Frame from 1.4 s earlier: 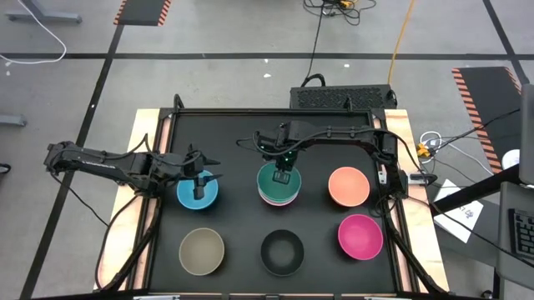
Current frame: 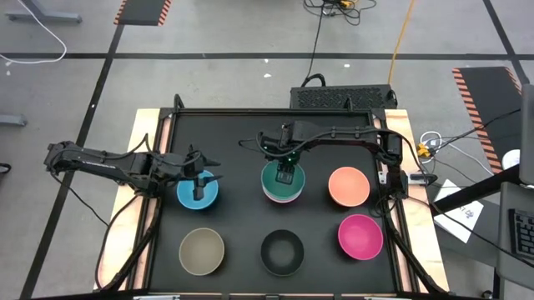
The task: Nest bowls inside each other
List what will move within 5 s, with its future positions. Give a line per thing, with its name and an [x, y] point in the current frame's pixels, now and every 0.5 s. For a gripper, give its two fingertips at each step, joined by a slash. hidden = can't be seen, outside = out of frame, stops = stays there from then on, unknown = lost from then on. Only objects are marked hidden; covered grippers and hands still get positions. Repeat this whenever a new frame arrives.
green bowl: [283, 179] [283, 176] [283, 172] stops
light pink bowl: [282, 184] [282, 181] [281, 178] stops
left gripper: [224, 176]/[221, 164] [223, 178]/[221, 166] [223, 180]/[222, 168] [223, 182]/[222, 170] [223, 182]/[222, 170] [223, 182]/[222, 170] [225, 182]/[224, 170] [237, 180]/[237, 168] [253, 179]/[254, 168] [263, 179]/[264, 167] [267, 177]/[268, 166]

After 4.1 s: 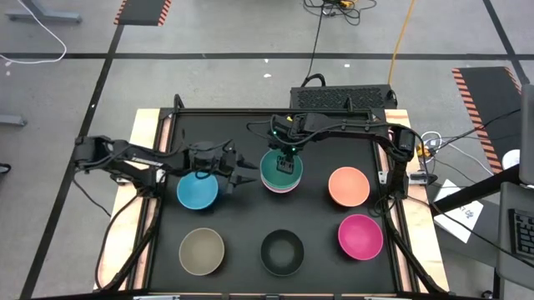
left gripper: [257, 179]/[259, 167] [266, 178]/[266, 167] [268, 177]/[268, 166] [268, 177]/[269, 167] [268, 177]/[269, 166] [266, 175]/[268, 163] [260, 176]/[261, 164] [261, 179]/[263, 167] [262, 181]/[264, 170] [261, 182]/[264, 170] [256, 176]/[258, 164]
right gripper: [284, 154]/[285, 151] [284, 154]/[285, 151] [284, 154]/[285, 151] [282, 154]/[286, 149] [284, 153]/[288, 145] [288, 154]/[292, 146] [291, 156]/[295, 148] [292, 156]/[296, 148] [293, 156]/[296, 148] [295, 155]/[298, 147] [298, 153]/[300, 145]

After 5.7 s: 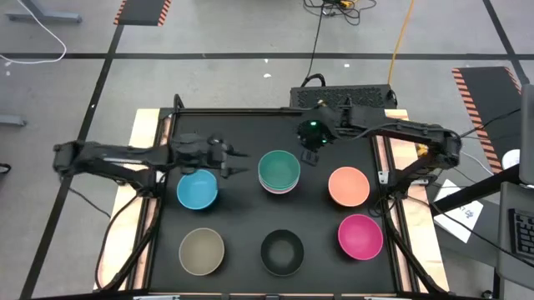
left gripper: [249, 169]/[249, 156] [218, 163]/[218, 149] [215, 172]/[217, 159] stops
right gripper: [302, 151]/[303, 142] [314, 160]/[315, 154] [316, 162]/[317, 154] [318, 162]/[318, 155] [328, 167]/[330, 160] [341, 173]/[345, 165] [348, 174]/[354, 168] [351, 174]/[357, 168] [354, 173]/[356, 170] stops

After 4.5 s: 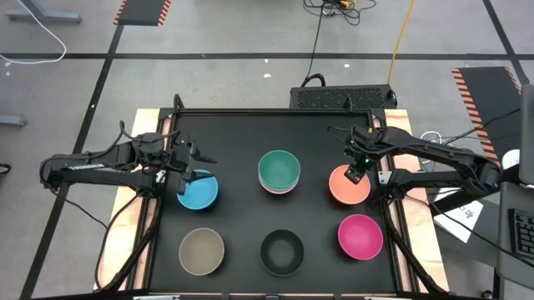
left gripper: [215, 175]/[218, 162] [215, 172]/[216, 159] [214, 169]/[214, 157] [213, 166]/[212, 154] [210, 166]/[207, 156] [205, 167]/[200, 160] [199, 169]/[192, 165] [193, 170]/[184, 169] [193, 171]/[187, 170] [193, 172]/[189, 170] [194, 171]/[191, 170]
right gripper: [352, 170]/[355, 167] [352, 170]/[355, 166] [353, 169]/[355, 166] [353, 169]/[355, 166] [349, 168]/[352, 163] [346, 166]/[349, 160] stops

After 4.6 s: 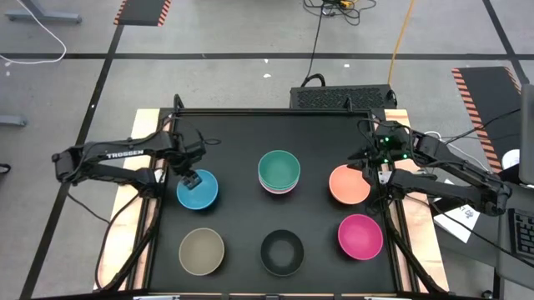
blue bowl: [198, 190] [201, 189] [204, 188] [226, 174] [251, 169] [267, 163] [270, 158] [271, 163] [276, 164] [275, 167] [272, 174]
left gripper: [193, 172]/[189, 170] [194, 171]/[191, 170] [196, 171]/[194, 169] [218, 157]/[216, 155] [243, 151]/[240, 150] [261, 144]/[259, 143] [264, 139]/[262, 138] [266, 145]/[263, 143] [271, 147]/[269, 145] [271, 150]/[269, 148] [271, 158]/[269, 156]

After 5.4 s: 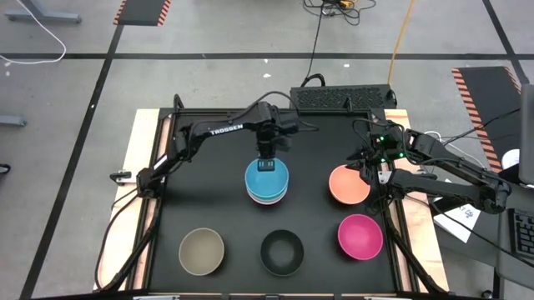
left gripper: [268, 162]/[265, 160] [268, 164]/[265, 162] [268, 166]/[265, 164] [268, 168]/[265, 166] [269, 169]/[265, 165] [270, 170]/[264, 164] [265, 169]/[261, 162] [257, 167]/[256, 158] [249, 166]/[251, 154] [236, 173]/[238, 161] [224, 183]/[224, 172]

